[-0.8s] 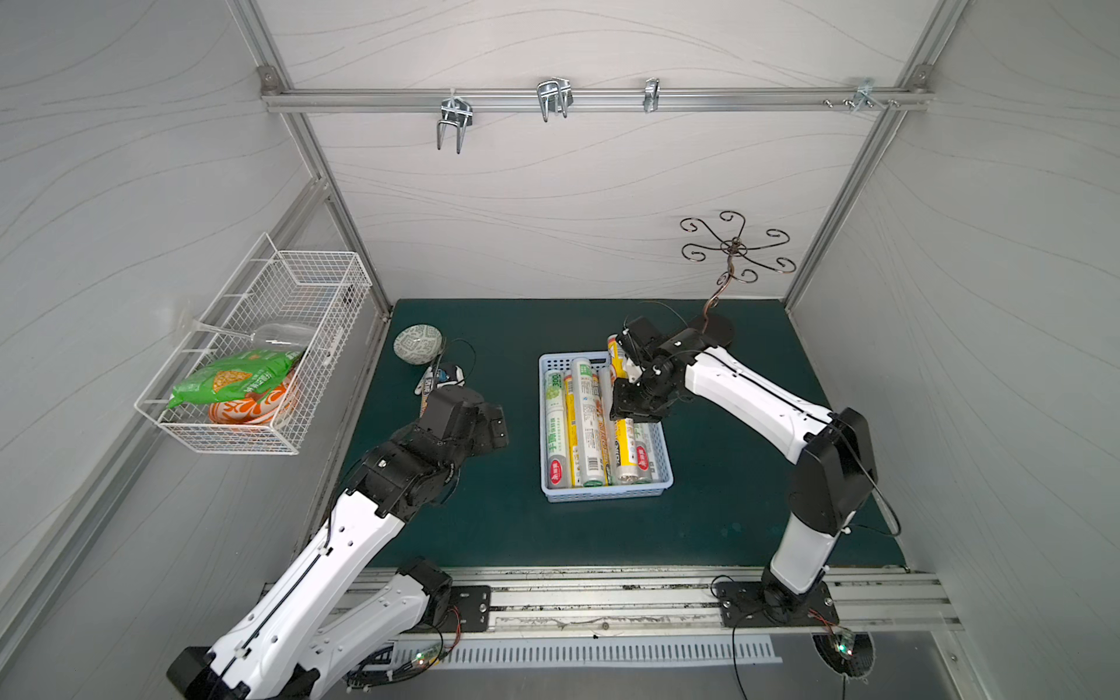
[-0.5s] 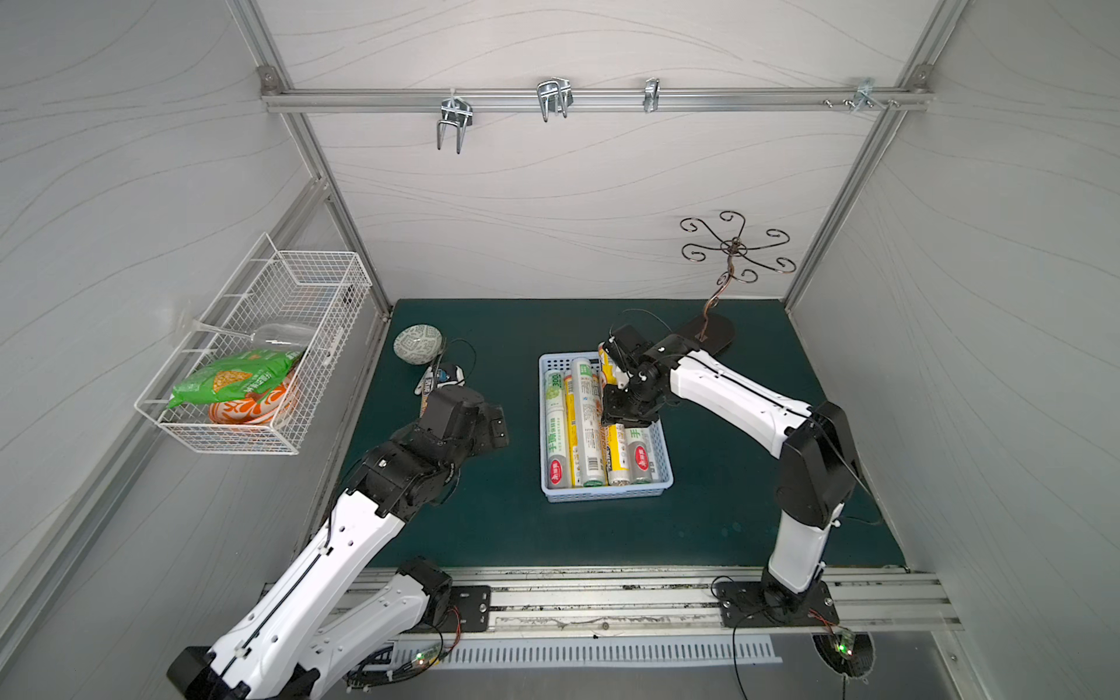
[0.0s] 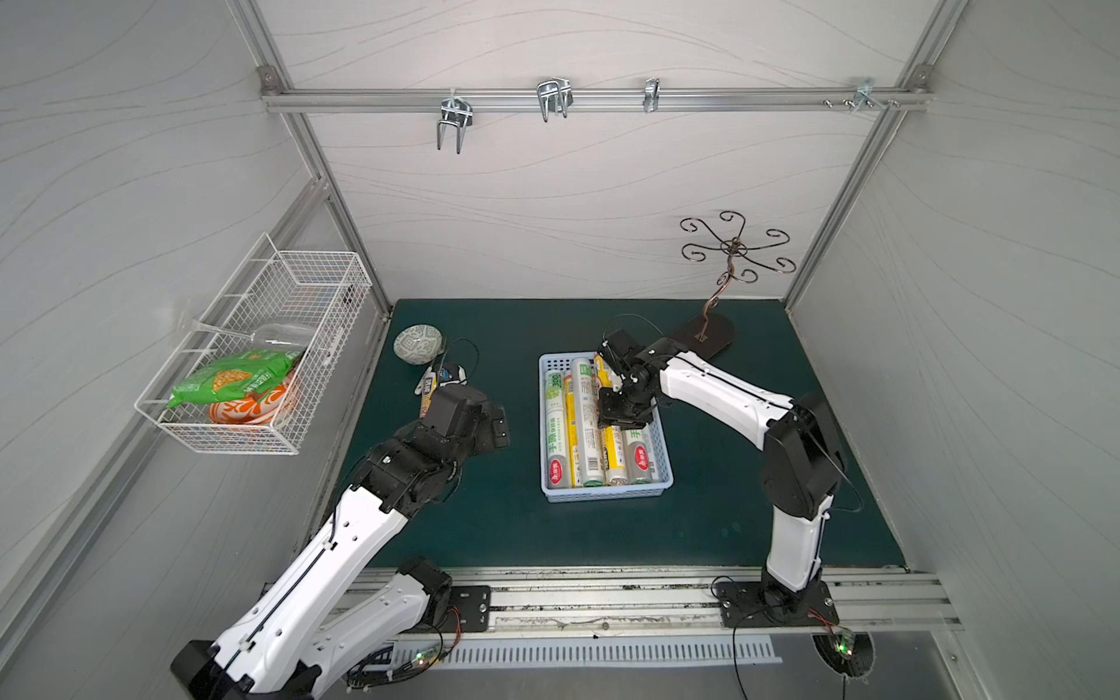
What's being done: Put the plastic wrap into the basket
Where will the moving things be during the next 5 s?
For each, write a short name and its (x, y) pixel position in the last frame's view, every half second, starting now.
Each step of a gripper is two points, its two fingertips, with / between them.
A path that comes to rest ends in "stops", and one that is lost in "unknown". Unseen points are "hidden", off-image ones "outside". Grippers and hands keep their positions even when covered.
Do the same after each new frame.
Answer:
yellow plastic wrap roll: (427, 436) (427, 436) (427, 436) (427, 436) (427, 436) (427, 436) (427, 436) (427, 436) (449, 427) (467, 420) (469, 420)
robot's left gripper: (449, 423)/(500, 414) (450, 423)/(500, 415) (450, 423)/(501, 415) (451, 424)/(501, 415) (453, 421)/(503, 413) (448, 420)/(490, 401) (418, 437)/(458, 417) (415, 445)/(453, 422) (441, 440)/(477, 420) (450, 434)/(484, 419) (460, 432)/(485, 422)
robot's right gripper: (599, 426)/(617, 428) (599, 427)/(617, 429) (598, 426)/(620, 428) (602, 410)/(634, 411) (622, 408)/(663, 408) (646, 416)/(684, 420) stops

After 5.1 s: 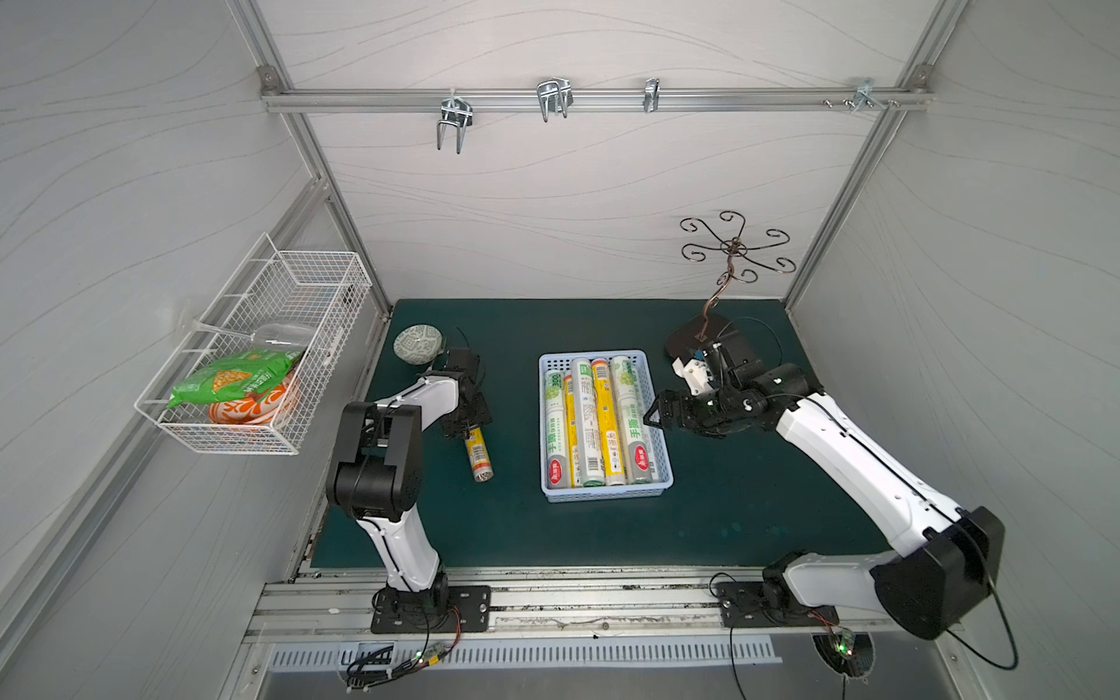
yellow plastic wrap roll: (469, 420) (490, 416) (508, 410) (532, 411) (556, 413) (567, 414) stops
robot's left gripper: (461, 431)/(484, 422) (481, 427)/(498, 421) (508, 400)/(527, 396) (545, 409)/(564, 406) (558, 418)/(577, 415) (561, 424)/(579, 422) (557, 427)/(579, 425) (548, 417)/(582, 414) (507, 361)/(556, 362) (439, 394)/(485, 389) (401, 418)/(445, 403)
robot's right gripper: (645, 421)/(681, 427) (646, 420)/(681, 427) (647, 419)/(683, 426) (649, 419)/(685, 426) (651, 420)/(687, 428) (654, 421)/(688, 430) (655, 420)/(689, 429) (659, 417)/(694, 426) (684, 385)/(726, 387) (710, 385)/(753, 390) (718, 396)/(758, 401)

